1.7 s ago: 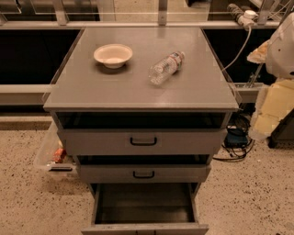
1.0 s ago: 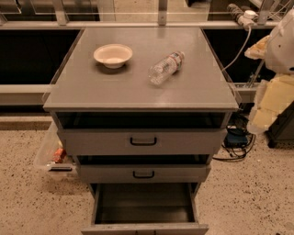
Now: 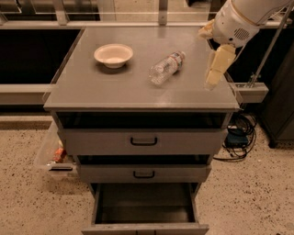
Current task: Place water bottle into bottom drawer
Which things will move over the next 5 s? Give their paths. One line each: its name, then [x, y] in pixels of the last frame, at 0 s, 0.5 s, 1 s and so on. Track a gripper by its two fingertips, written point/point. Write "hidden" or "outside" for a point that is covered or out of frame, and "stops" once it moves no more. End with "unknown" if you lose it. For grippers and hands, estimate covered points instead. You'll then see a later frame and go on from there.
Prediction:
white gripper with yellow fingers: [209, 87]/[199, 34] [211, 85]/[201, 31] [212, 80]/[201, 27] [210, 75]/[199, 23] [195, 77]/[186, 28] [181, 80]/[174, 34] [178, 82]/[171, 37] [176, 85]/[167, 42] [172, 89]/[164, 46] [170, 88]/[162, 50] [168, 87]/[161, 55]

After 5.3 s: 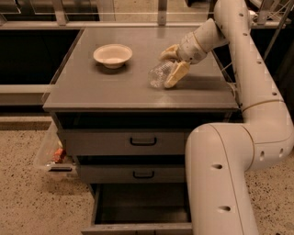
clear plastic water bottle: [166, 70] [166, 70] [166, 69] [169, 62] [181, 43] [172, 46] [166, 46] [155, 41] [149, 35] [143, 29] [136, 28]
white gripper with yellow fingers: [167, 86]/[160, 57] [167, 86]/[159, 59] [166, 84]/[160, 58] [168, 75]/[165, 50] [179, 54]/[180, 30] [166, 56]/[170, 36] [159, 56]/[164, 37] [152, 49]/[157, 34] [146, 39]/[152, 31] [140, 29]/[148, 29] [135, 22]/[144, 28]

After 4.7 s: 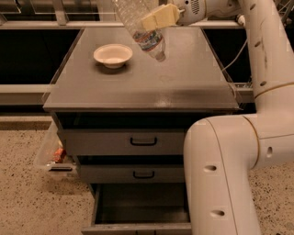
clear plastic water bottle: [141, 27] [133, 28] [143, 17] [154, 8] [154, 8] [156, 9] [171, 7] [172, 60] [161, 105] [155, 131] [157, 137]
white gripper with yellow fingers: [138, 26]/[146, 28] [133, 20]/[143, 28] [147, 0]/[155, 15] [165, 0]/[166, 9] [165, 0]/[167, 9] [168, 0]/[168, 11] [193, 0]/[185, 9] [185, 37]/[184, 62] [166, 88]/[171, 110] [154, 116]/[163, 134] [150, 124]/[162, 138]

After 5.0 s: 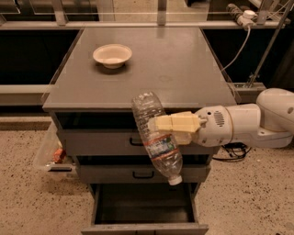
clear plastic water bottle: [157, 137] [159, 142] [146, 153] [127, 169] [119, 176] [118, 181] [124, 190] [141, 199] [150, 198] [148, 197] [146, 197]
white gripper with yellow fingers: [150, 124]/[162, 138] [150, 130]/[162, 141] [135, 143]/[148, 151] [115, 160]/[129, 166] [106, 168]/[121, 175] [106, 172]/[120, 180] [113, 179]/[125, 189] [131, 185]/[141, 199] [141, 185]/[151, 201] [141, 185]/[149, 201] [141, 185]/[147, 201]

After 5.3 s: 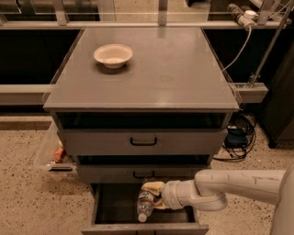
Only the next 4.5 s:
clear plastic water bottle: [147, 199] [149, 204] [148, 204] [151, 205] [154, 205] [157, 205] [158, 206] [158, 206] [158, 206] [158, 210]
white gripper with yellow fingers: [142, 187]/[147, 203] [145, 193]/[150, 209] [145, 194]/[149, 210] [148, 195]/[152, 210] [152, 196]/[155, 211] [155, 197]/[158, 212] [157, 198]/[159, 213] [158, 198]/[160, 213] [158, 198]/[160, 213] [157, 200]/[161, 218]

